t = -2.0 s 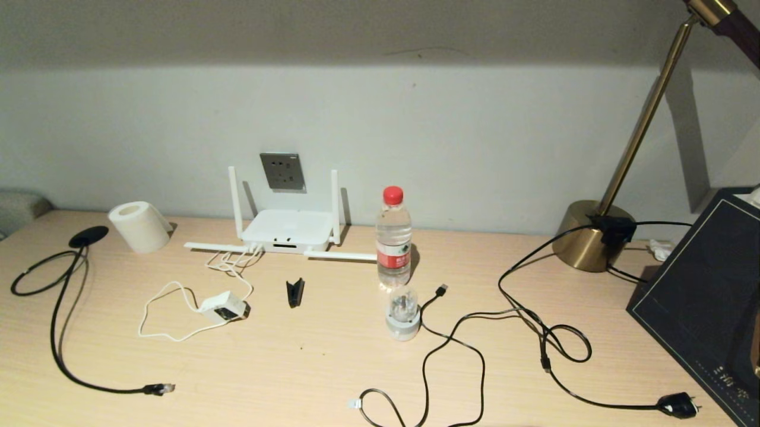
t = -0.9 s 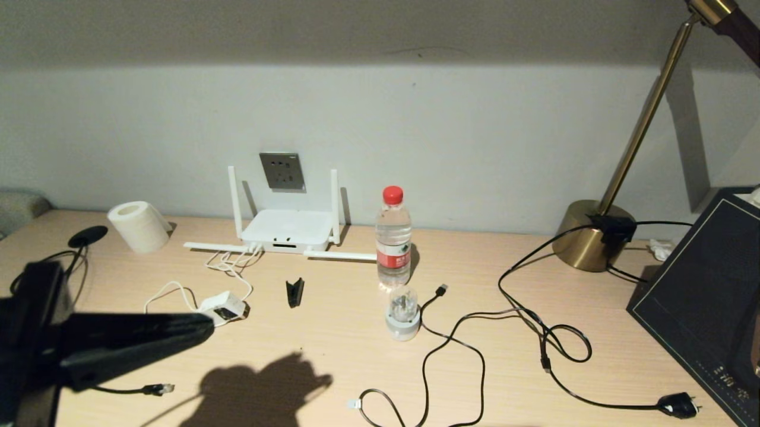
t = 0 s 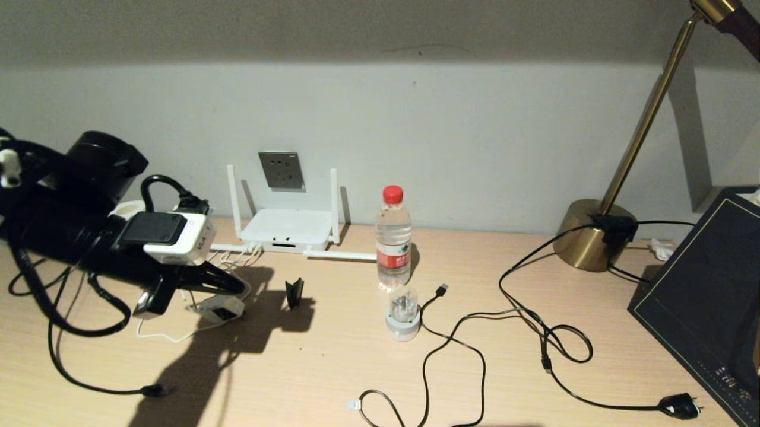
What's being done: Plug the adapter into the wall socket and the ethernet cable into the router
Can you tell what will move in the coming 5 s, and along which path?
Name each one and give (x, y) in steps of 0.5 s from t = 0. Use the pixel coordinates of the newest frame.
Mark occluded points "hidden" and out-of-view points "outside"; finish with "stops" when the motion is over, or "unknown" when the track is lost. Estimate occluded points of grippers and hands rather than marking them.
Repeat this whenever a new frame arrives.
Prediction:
white power adapter: (223, 308) (223, 308) (223, 308) (223, 308) (223, 308) (223, 308) (223, 308) (224, 307) (216, 316) (195, 342) (174, 368)
robot's left gripper: (226, 289) (232, 282) (229, 272) (220, 290) (218, 303) (219, 308) (221, 309) (224, 310) (222, 310) (209, 333) (158, 393)

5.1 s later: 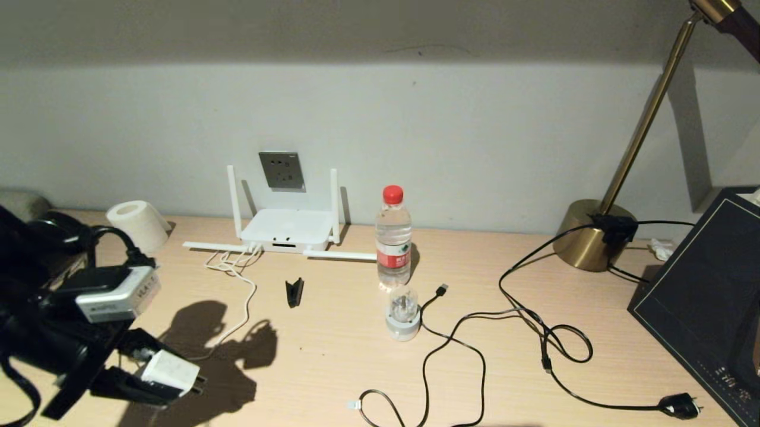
white power adapter: (169, 375) (231, 338) (235, 340) (235, 342) (232, 333) (232, 330) stops
robot's left gripper: (165, 380) (220, 344) (226, 346) (226, 352) (226, 349) (226, 352) (228, 351) (227, 348) (228, 332) (228, 321) (228, 321)

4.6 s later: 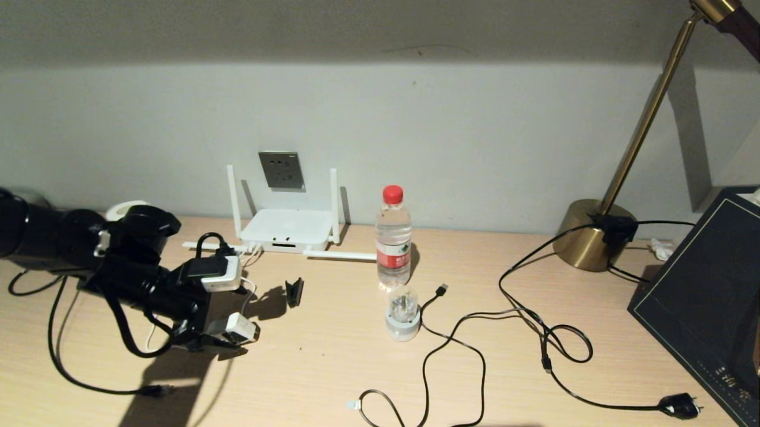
white power adapter: (236, 329) (236, 329) (239, 333) (235, 311) (169, 274) (184, 223) (210, 204) (236, 187) (260, 173) stops
robot's left gripper: (228, 320) (229, 322) (226, 334) (221, 314) (155, 272) (166, 227) (216, 184) (253, 166) (263, 180) stops

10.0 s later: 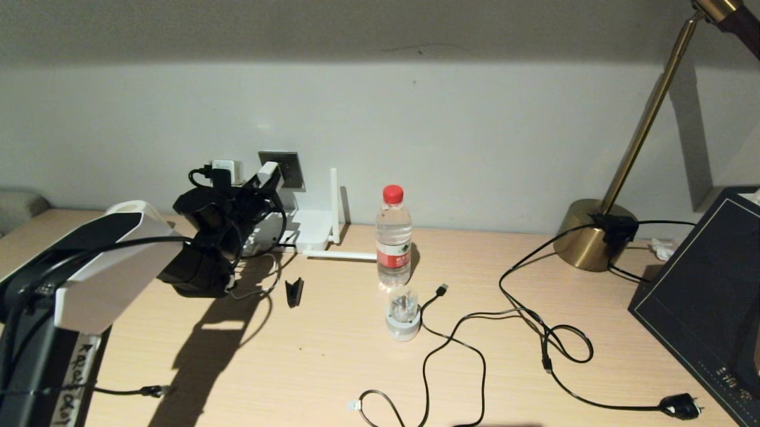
white power adapter: (268, 177) (269, 176) (270, 176) (271, 176) (273, 177) (273, 175) (273, 174) (272, 172) (271, 177) (271, 186) (281, 221)

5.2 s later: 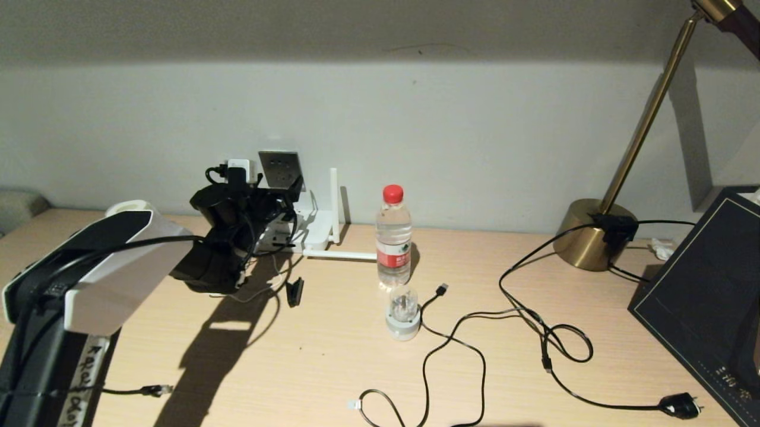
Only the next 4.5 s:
white power adapter: (285, 224) (289, 224) (289, 224) (291, 221) (297, 215) stops
robot's left gripper: (282, 185) (279, 224) (280, 230) (283, 232) (283, 233) (279, 224) (283, 221) (293, 209) stops

